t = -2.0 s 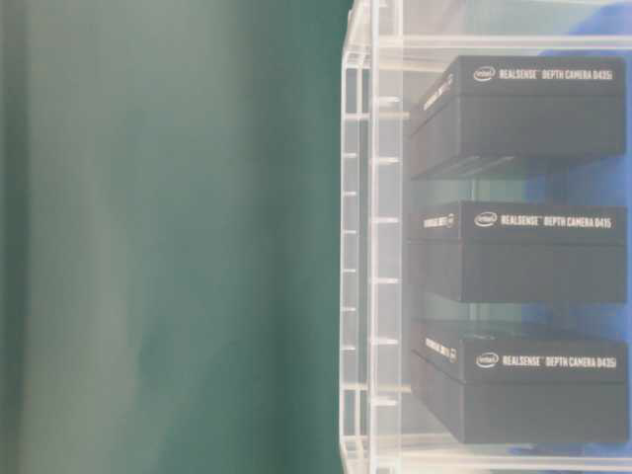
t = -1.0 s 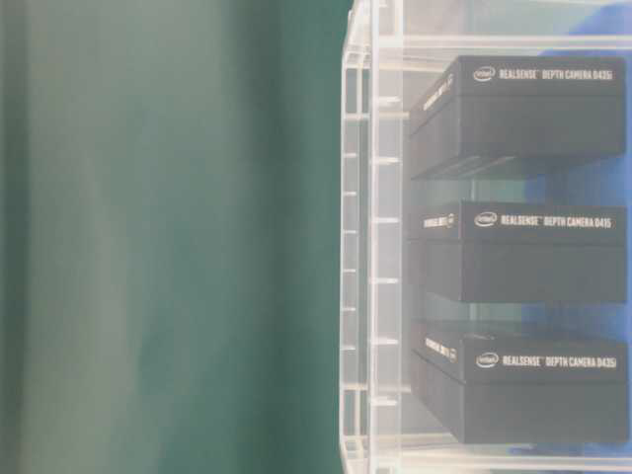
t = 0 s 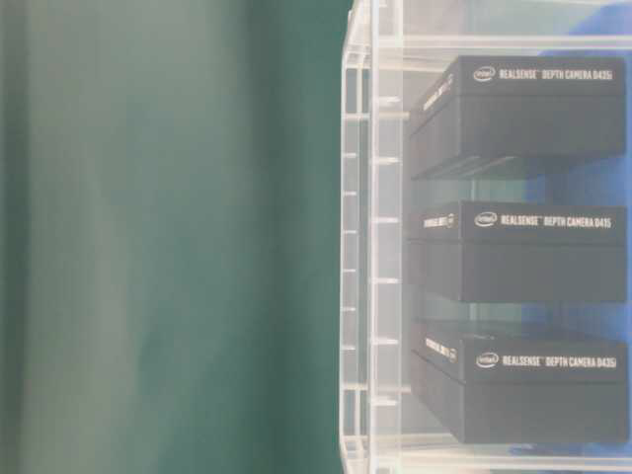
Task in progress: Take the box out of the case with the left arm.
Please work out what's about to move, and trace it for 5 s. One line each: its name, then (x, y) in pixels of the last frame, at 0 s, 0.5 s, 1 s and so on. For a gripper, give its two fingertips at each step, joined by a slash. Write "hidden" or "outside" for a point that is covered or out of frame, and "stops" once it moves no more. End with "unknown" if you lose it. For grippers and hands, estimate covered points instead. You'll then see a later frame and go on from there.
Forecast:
robot's left gripper: outside outside outside outside outside outside outside outside outside/(255, 432) (282, 381)/(267, 263) (310, 282)/(293, 162)

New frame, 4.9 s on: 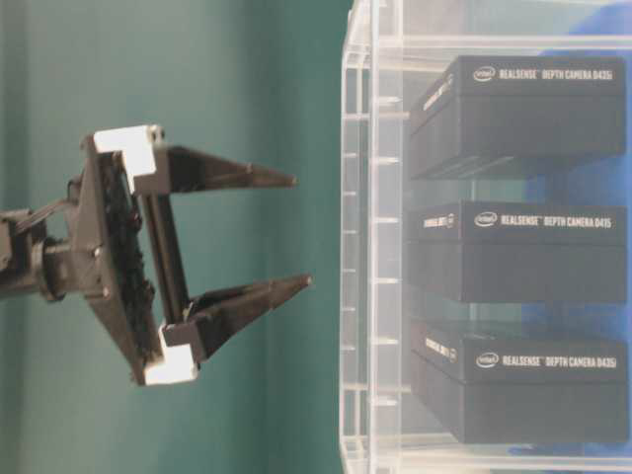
robot's left gripper: (304, 292)/(287, 173) (316, 290)/(303, 169) (316, 292)/(304, 171) (315, 292)/(303, 172) (324, 298)/(314, 177) (379, 306)/(373, 187) (421, 309)/(414, 193) (454, 312)/(447, 197) (479, 314)/(471, 199) (486, 289)/(479, 205) (485, 297)/(479, 213)

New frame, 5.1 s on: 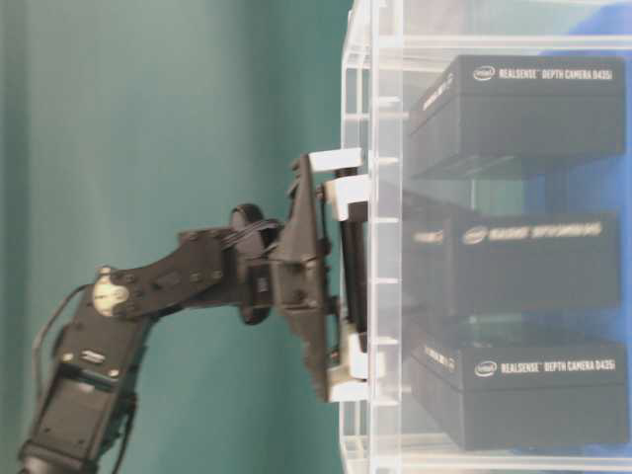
black RealSense D415 box: (509, 263) (369, 267) (228, 272) (202, 278) (207, 280) (210, 281) (211, 292) (191, 312) (152, 340) (201, 363) (382, 377)
robot's left gripper: (479, 305)/(474, 220) (356, 293)/(349, 208) (216, 306)/(201, 221) (208, 311)/(194, 225) (212, 314)/(198, 228) (215, 316)/(202, 229) (215, 325)/(202, 237) (209, 350)/(192, 233) (166, 407)/(139, 248) (160, 413)/(132, 250) (299, 434)/(282, 274)

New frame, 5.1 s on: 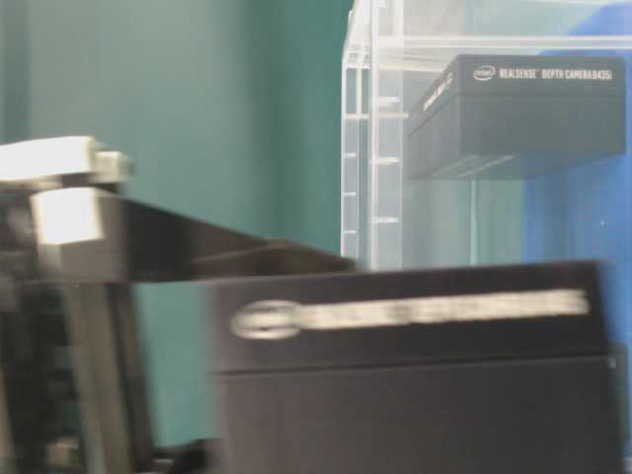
black RealSense D415 box: (417, 380) (503, 367) (589, 353) (607, 344) (604, 324) stops
robot's left gripper: (352, 431)/(333, 271) outside outside outside outside (595, 448)/(566, 232) (465, 425)/(437, 212) outside/(407, 325) outside outside outside

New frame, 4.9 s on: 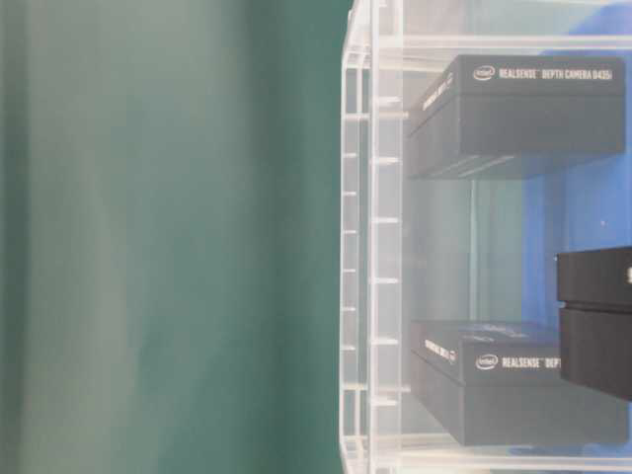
robot's left gripper: outside outside outside outside outside/(278, 386) (297, 399)/(282, 281) (296, 416)/(286, 297) (303, 422)/(294, 302) stops

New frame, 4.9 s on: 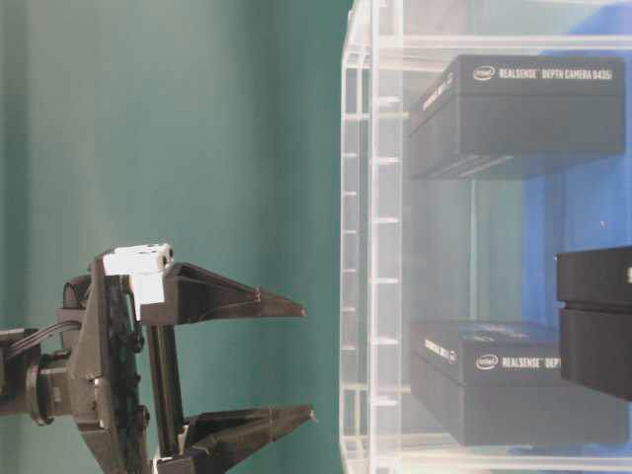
black RealSense D435i box: (518, 383) (518, 383) (518, 383) (518, 383) (518, 380) (516, 378) (465, 371) (364, 373) (229, 383) (182, 384) (182, 384)
robot's left gripper: (304, 419)/(295, 301) (350, 429)/(344, 312) (439, 436)/(433, 320) (459, 422)/(451, 307) (458, 406)/(451, 318) (459, 402)/(450, 314) (444, 409)/(438, 320) (308, 417)/(295, 327) (181, 421)/(162, 332) (152, 425)/(132, 336) (153, 425)/(133, 335)

